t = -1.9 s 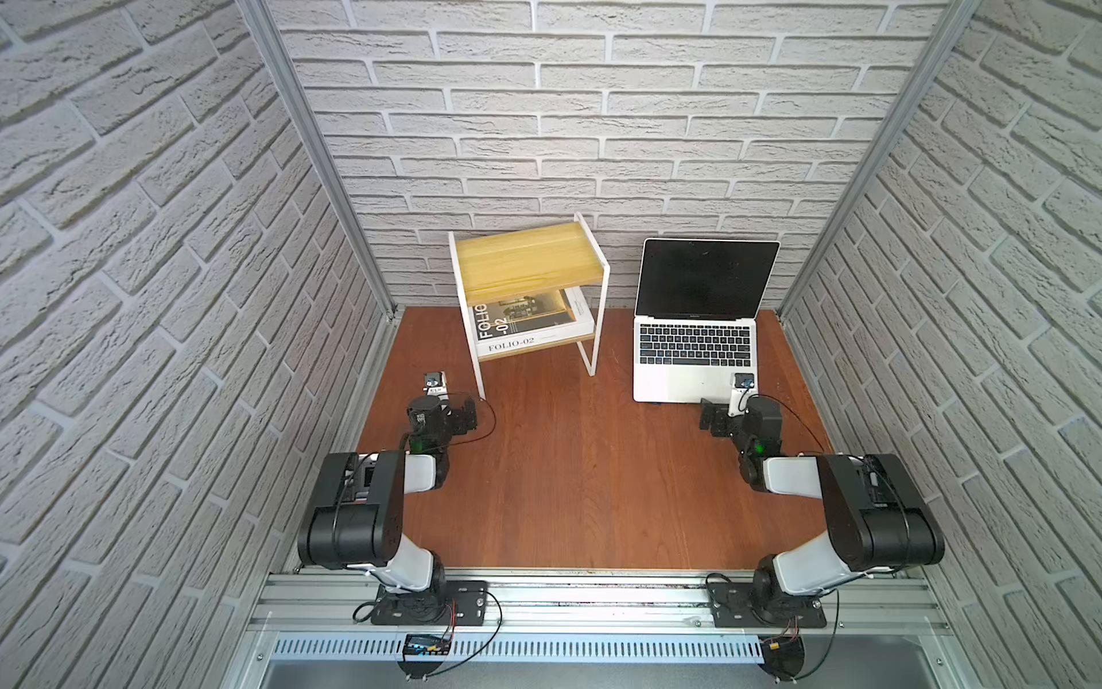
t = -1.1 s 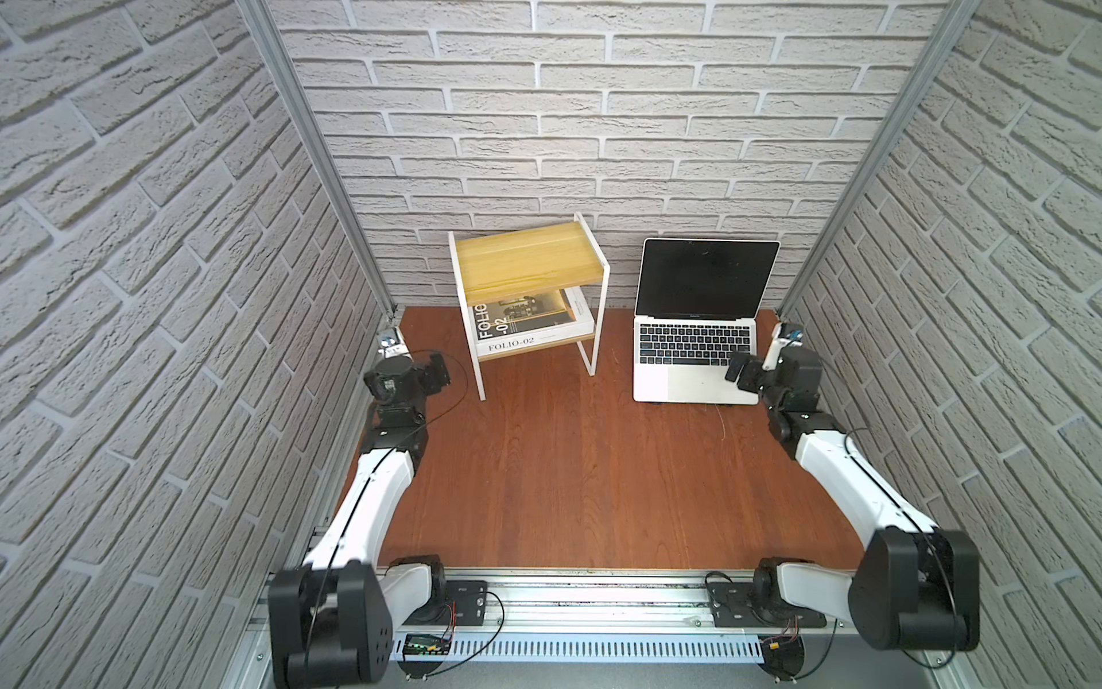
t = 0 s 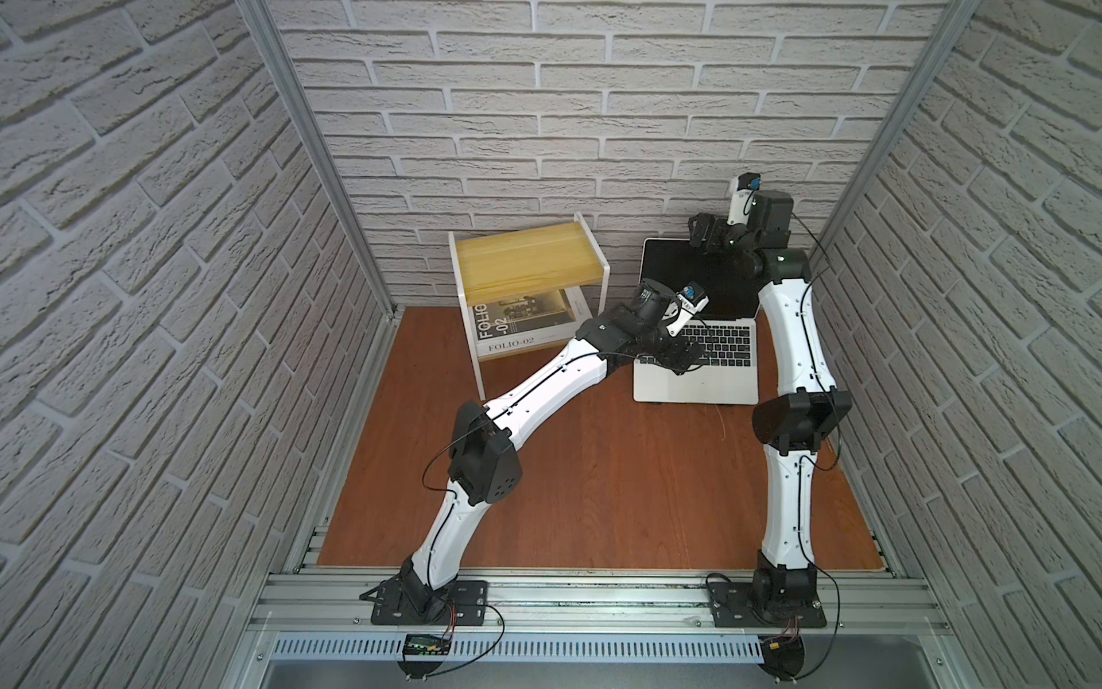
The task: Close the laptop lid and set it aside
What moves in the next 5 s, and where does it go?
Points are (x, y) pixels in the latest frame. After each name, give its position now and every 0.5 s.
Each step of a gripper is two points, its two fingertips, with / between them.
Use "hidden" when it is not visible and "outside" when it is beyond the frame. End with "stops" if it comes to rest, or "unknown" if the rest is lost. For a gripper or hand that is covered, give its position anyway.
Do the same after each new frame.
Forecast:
robot's left gripper: (673, 323)/(704, 351) (661, 370)/(690, 394) (653, 383)/(681, 406) (651, 382)/(680, 404) (647, 382)/(676, 403) (667, 353)/(694, 382) (685, 236)/(715, 276) (679, 356)/(696, 396) (648, 385)/(664, 426) (646, 400)/(661, 440) (646, 406)/(661, 445)
robot's right gripper: (693, 219)/(730, 223) (699, 201)/(741, 196) (696, 217)/(737, 208) (696, 230)/(736, 221) (724, 233)/(765, 238) (752, 267)/(790, 281) (733, 356)/(772, 366) (714, 295)/(749, 279) (693, 243)/(719, 210) (678, 266)/(692, 227) (679, 280)/(689, 241)

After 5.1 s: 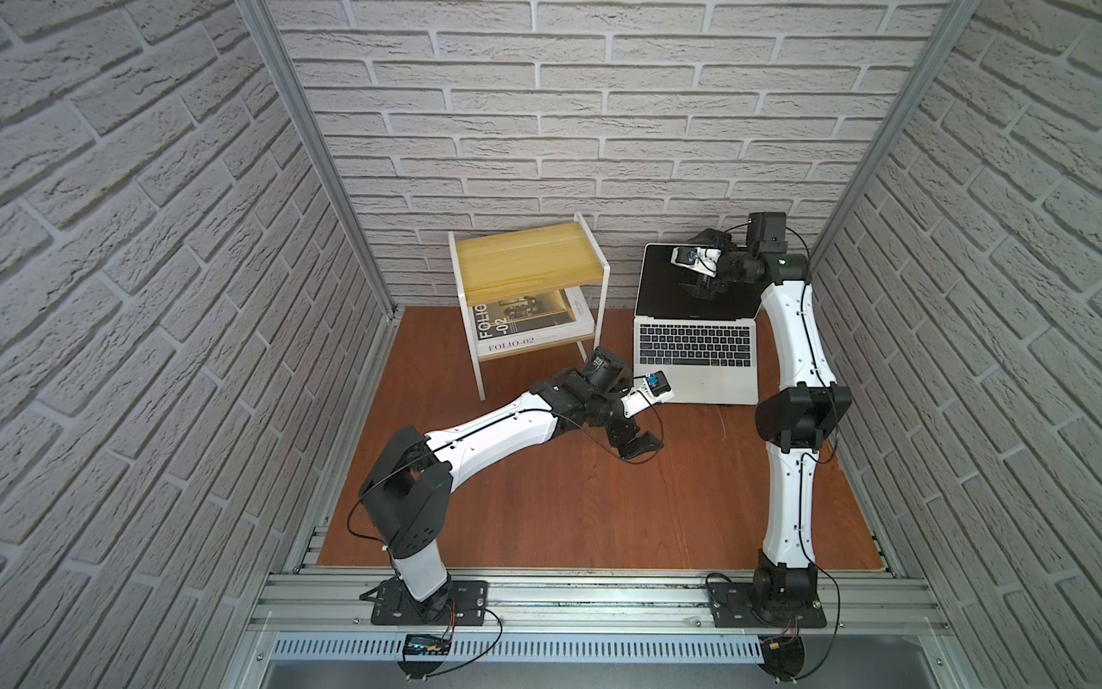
silver laptop: (701, 322) (699, 331) (697, 338) (697, 338) (697, 339) (701, 345) (708, 351) (708, 357) (708, 366) stops
robot's left gripper: (646, 406)/(661, 445) (644, 407)/(661, 445) (645, 405)/(664, 436) (649, 404)/(663, 416) (655, 394)/(669, 404) stops
robot's right gripper: (681, 283)/(690, 243) (680, 297)/(687, 256) (677, 303)/(685, 261) (677, 302)/(685, 260) (677, 302)/(686, 261) (687, 310)/(697, 270) (691, 314)/(701, 277) (692, 325)/(704, 291) (693, 343)/(705, 310) (692, 354)/(706, 322) (691, 377)/(706, 348)

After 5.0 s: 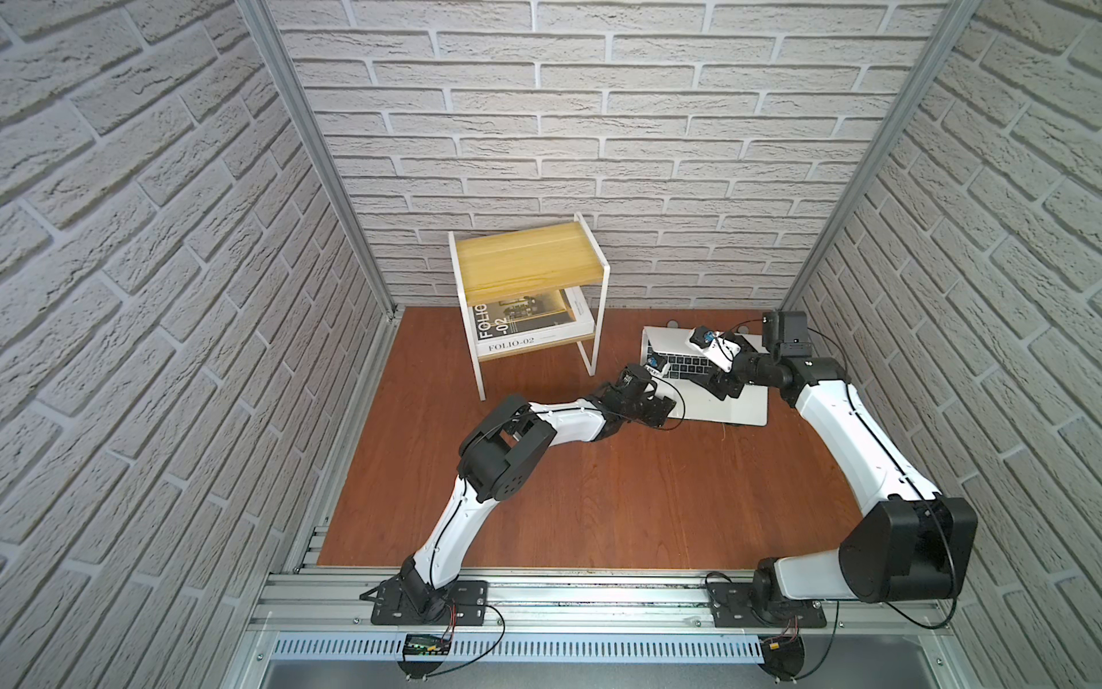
robot's left gripper: (652, 390)/(674, 402) (631, 402)/(660, 417) (600, 411)/(633, 426) (608, 336)/(643, 349) (636, 359)/(669, 372) (635, 359)/(669, 371) (624, 370)/(657, 378) (618, 374)/(647, 376) (627, 382)/(652, 382) (635, 390)/(656, 391) (642, 387)/(659, 388)
robot's right gripper: (691, 377)/(706, 348) (693, 382)/(709, 354) (693, 383)/(710, 356) (689, 398)/(712, 377) (690, 393)/(717, 381) (755, 352)/(803, 363) (759, 362)/(799, 378) (755, 364)/(787, 379) (762, 365)/(788, 379) (756, 370)/(773, 383) (754, 367)/(766, 377)

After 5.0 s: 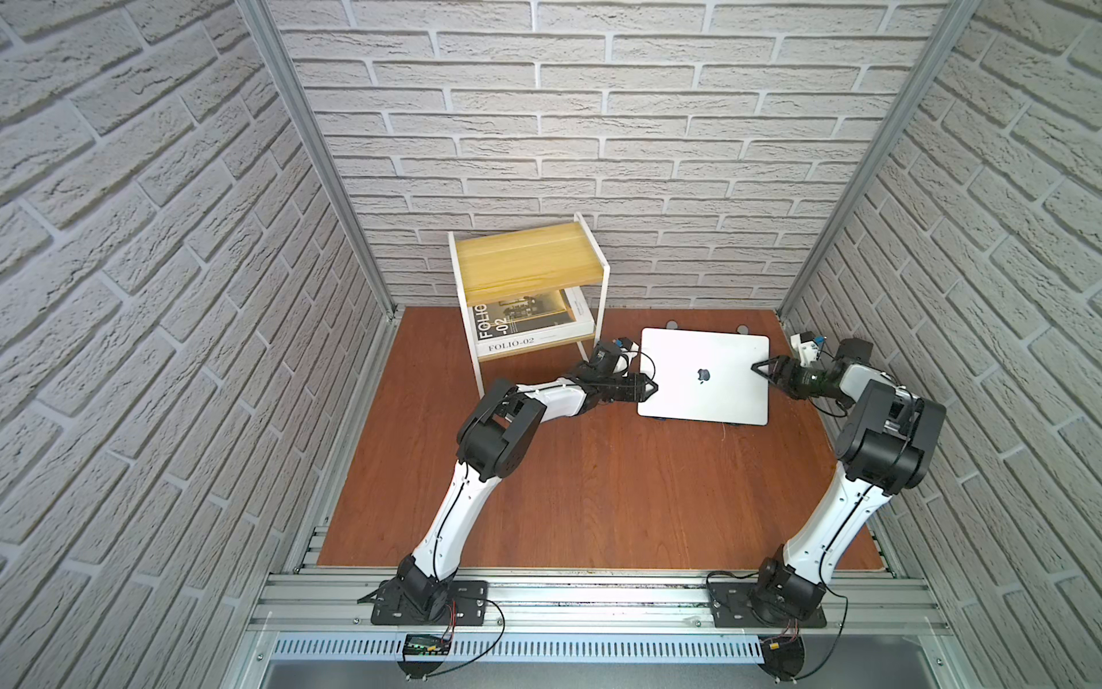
silver laptop: (703, 376) (703, 376) (703, 375) (707, 368) (718, 366) (720, 353) (729, 322) (735, 287) (726, 261) (680, 237) (589, 250)
robot's left gripper: (642, 387)/(659, 388) (651, 386)/(660, 386) (650, 387)/(659, 387) (650, 381)/(657, 380) (657, 376)/(664, 376) (653, 367)/(662, 367) (656, 339)/(665, 339) (659, 308)/(669, 309) (652, 293)/(663, 293) (612, 281)/(627, 279) (520, 281)/(536, 276)
robot's right gripper: (754, 367)/(767, 377) (755, 369)/(762, 376) (757, 370)/(762, 374) (766, 365)/(769, 367) (764, 361)/(763, 361) (765, 353)/(764, 354) (777, 314)/(776, 315) (792, 273)/(792, 274) (789, 237)/(789, 239) (755, 211)/(755, 214) (635, 218)/(636, 223)

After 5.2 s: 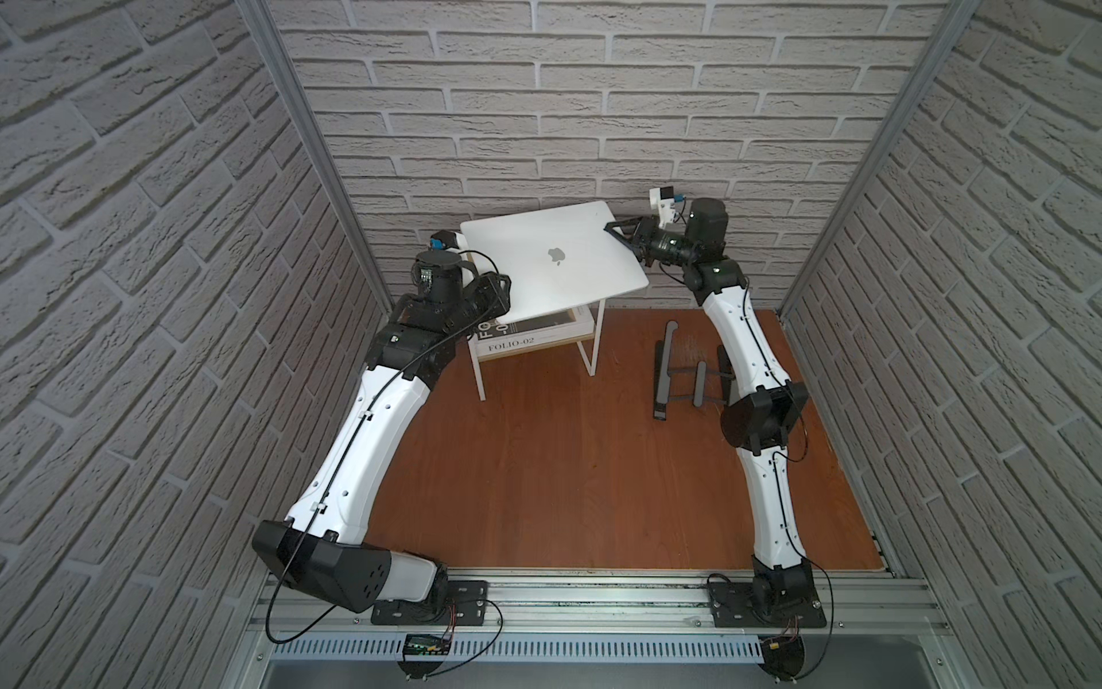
silver laptop: (554, 260) (554, 255) (552, 255) (551, 255) (548, 252) (529, 252) (516, 255) stops
robot's left gripper: (500, 289)/(515, 283) (500, 288)/(512, 284) (495, 288)/(504, 284) (494, 276)/(501, 271) (481, 262)/(486, 256) (463, 260)/(466, 254) (455, 276)/(458, 269) (438, 296)/(454, 271) (421, 297)/(447, 268) (403, 327)/(445, 311) (379, 372)/(431, 364)
robot's right gripper: (607, 227)/(609, 232) (601, 199)/(601, 199) (602, 196)/(603, 197) (574, 196)/(575, 197) (604, 220)/(605, 221) (584, 309)/(594, 305) (599, 323)/(609, 319) (612, 325)/(629, 319) (620, 325)/(661, 315) (626, 345)/(670, 328) (655, 384)/(698, 360)

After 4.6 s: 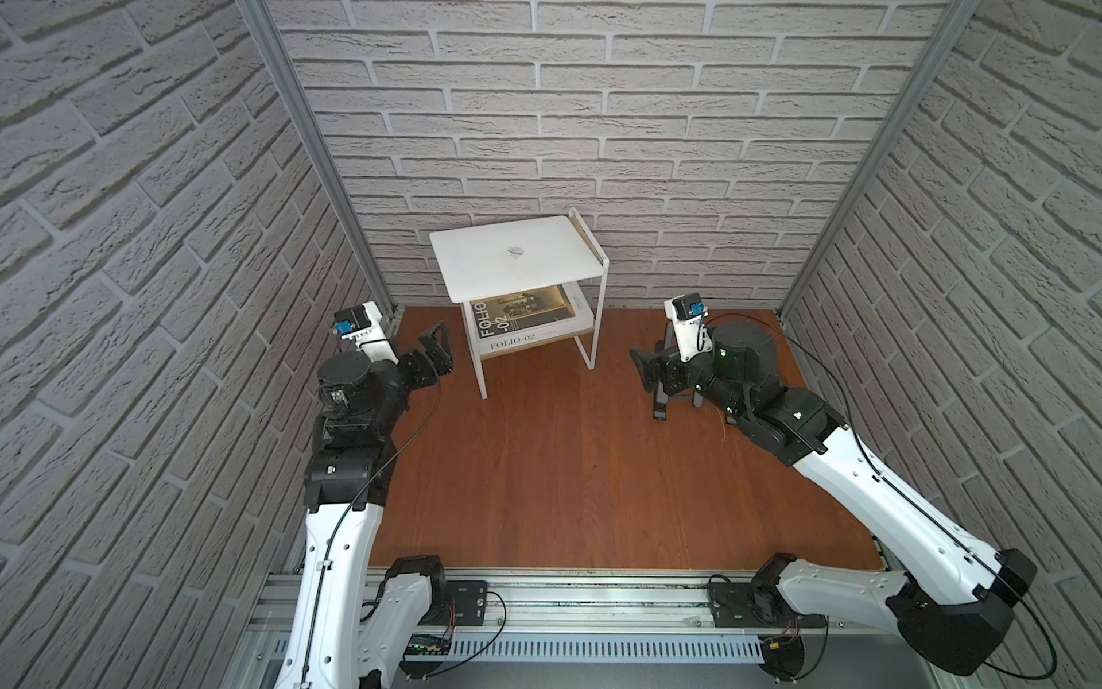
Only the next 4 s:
robot's left gripper: (396, 343)/(442, 330) (382, 377)/(433, 368) (394, 419)/(441, 405) (381, 430)/(424, 412) (393, 413)/(431, 396) (415, 409)/(453, 398) stops
robot's right gripper: (633, 351)/(677, 331) (663, 398)/(707, 376) (716, 409)/(764, 411) (742, 420)/(789, 433) (731, 406)/(773, 416) (722, 398)/(763, 406) (711, 398)/(751, 402) stops

